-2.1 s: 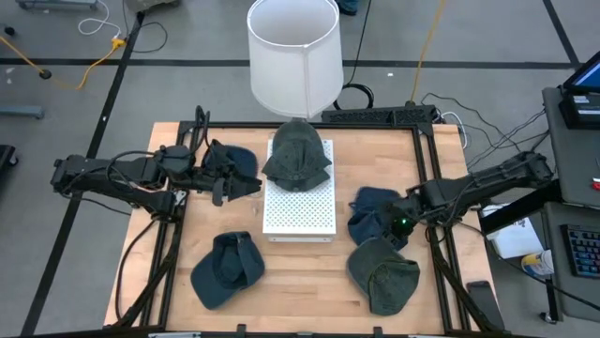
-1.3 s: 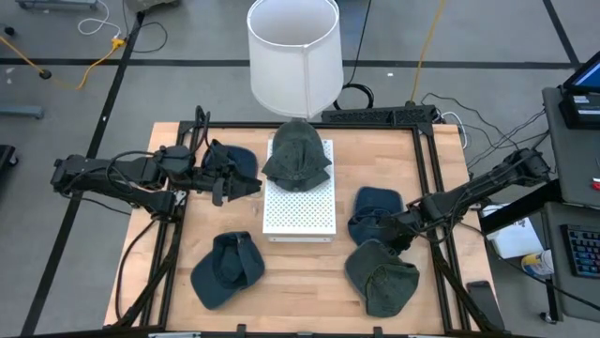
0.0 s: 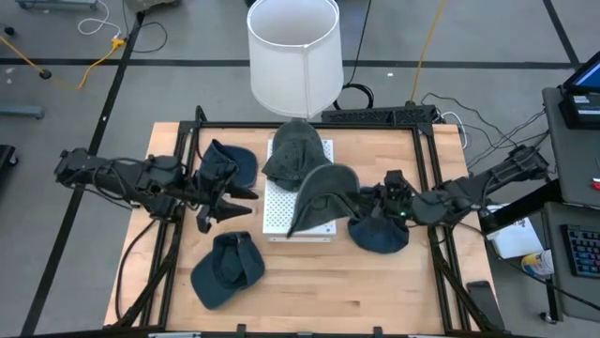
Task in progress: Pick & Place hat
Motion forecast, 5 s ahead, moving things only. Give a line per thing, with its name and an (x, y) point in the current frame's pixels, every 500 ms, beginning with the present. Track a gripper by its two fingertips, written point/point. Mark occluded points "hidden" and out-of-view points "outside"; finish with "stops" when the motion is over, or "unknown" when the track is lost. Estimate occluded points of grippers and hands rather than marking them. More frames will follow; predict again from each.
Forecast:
dark green baseball cap: (324, 198) (305, 194) (303, 193) (302, 182) (311, 175) (314, 171) (317, 168) (315, 166) (297, 179) (257, 175) (245, 171)
robot's left gripper: (258, 198)/(252, 211) (249, 213)/(241, 229) (246, 208)/(239, 224) (246, 195)/(246, 214) (256, 196)/(262, 216) (278, 197)/(283, 217) (283, 186)/(289, 206) (276, 170)/(281, 180) (266, 166)/(267, 167) (242, 156)/(244, 157) (246, 147)/(247, 148)
robot's right gripper: (347, 192)/(347, 192) (330, 186)/(330, 186) (328, 187)/(328, 187) (327, 177)/(327, 177) (338, 169)/(337, 169) (342, 165)/(342, 165) (343, 164)/(343, 164) (343, 164)/(343, 164) (337, 169)/(337, 166) (322, 217)/(322, 211) (326, 199)/(322, 204)

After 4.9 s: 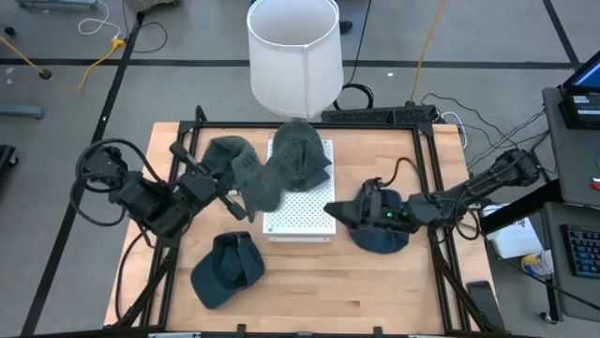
dark green baseball cap: (243, 175) (252, 157) (279, 156) (277, 154) (274, 154) (284, 160) (293, 175) (294, 176) (292, 174) (294, 177) (315, 177)
robot's left gripper: (243, 149)/(245, 150) (253, 135)/(254, 137) (268, 139)/(269, 141) (270, 130)/(272, 132) (268, 128)/(270, 129) (270, 135)/(272, 136) (272, 146)/(274, 148) (268, 142)/(270, 144) (266, 140)/(268, 141) (266, 142)/(268, 144) (247, 159)/(262, 175)
robot's right gripper: (326, 205)/(323, 209) (312, 194)/(306, 202) (297, 183)/(289, 190) (293, 203)/(286, 209) (303, 193)/(294, 199) (304, 181)/(296, 187) (306, 182)/(304, 184) (310, 188)/(301, 193) (311, 193)/(305, 197) (309, 193)/(308, 194) (341, 187)/(340, 187)

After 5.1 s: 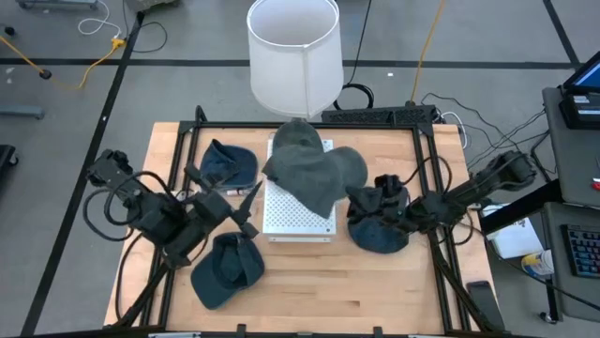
dark green baseball cap: (320, 177) (319, 185) (316, 186) (304, 162) (295, 151) (292, 146) stops
robot's right gripper: (346, 190)/(346, 190) (353, 202)/(353, 202) (346, 183)/(346, 183) (329, 158)/(329, 158) (319, 147)/(318, 147) (319, 138)/(318, 139) (320, 141)/(318, 147) (323, 147)/(325, 152) (321, 143)/(324, 148) (319, 141)/(322, 145) (321, 139)/(322, 140)

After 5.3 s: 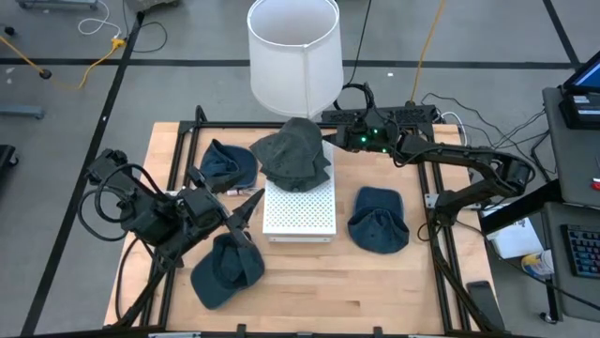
robot's left gripper: (249, 170)/(264, 189) (249, 169)/(264, 188) (249, 170)/(264, 189) (249, 171)/(263, 189) (248, 174)/(262, 192) (244, 178)/(258, 197) stops
robot's right gripper: (323, 136)/(323, 136) (317, 154)/(317, 154) (312, 181)/(312, 180) (304, 199)/(304, 188) (292, 182)/(293, 171) (292, 170)/(292, 166) (297, 161)/(297, 161) (311, 142)/(311, 142) (321, 146)/(321, 146) (322, 158)/(322, 158) (320, 175)/(321, 168)

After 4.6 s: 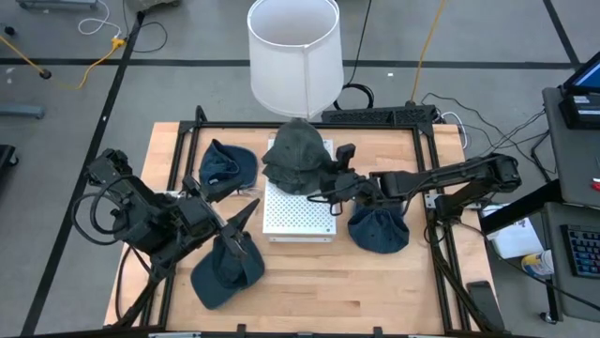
navy blue baseball cap: (378, 220) (378, 220) (378, 220) (378, 220) (378, 220) (378, 220) (376, 220) (378, 215) (381, 211) (359, 217) (338, 207)
robot's left gripper: (245, 180)/(259, 199) (245, 180)/(259, 199) (245, 180)/(259, 199) (245, 181)/(259, 199) (246, 181)/(259, 200) (247, 182)/(260, 201) (247, 182)/(260, 202) (247, 182)/(260, 201) (237, 186)/(250, 206) (216, 183)/(227, 204) (213, 186)/(220, 204)
robot's right gripper: (322, 161)/(322, 161) (323, 175)/(325, 165) (347, 174)/(358, 161) (356, 184)/(367, 177) (395, 186)/(409, 183) (398, 200)/(412, 197) (387, 204)/(400, 202) (387, 204)/(387, 204) (395, 195)/(396, 195) (377, 201)/(377, 201) (353, 202)/(354, 202)

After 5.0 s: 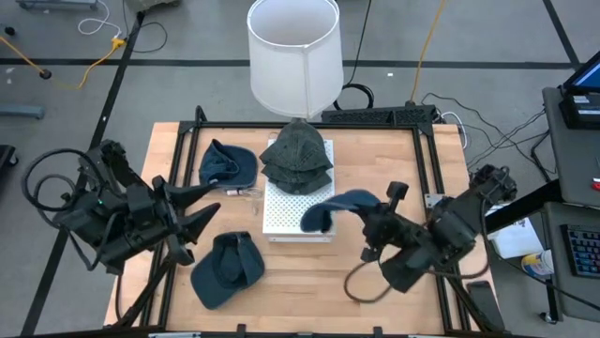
navy blue baseball cap: (338, 207) (324, 182) (316, 190) (315, 205) (325, 241) (338, 285) (340, 294) (340, 294) (340, 294) (343, 292) (350, 289)
robot's left gripper: (213, 186)/(220, 204) (229, 203)/(238, 224) (265, 209)/(275, 230) (273, 206)/(281, 221) (276, 217)/(277, 217) (278, 220)/(278, 222) (278, 235)/(281, 249) (282, 248)/(284, 267) (281, 250)/(283, 269) (286, 254)/(287, 273) (289, 248)/(291, 267)
robot's right gripper: (353, 202)/(354, 202) (345, 187)/(345, 187) (340, 192)/(340, 192) (330, 203)/(331, 202) (342, 209)/(351, 197) (351, 230)/(361, 214) (364, 271)/(373, 248) (333, 302)/(336, 285) (356, 304)/(364, 295) (355, 295)/(364, 288) (372, 285)/(381, 279)

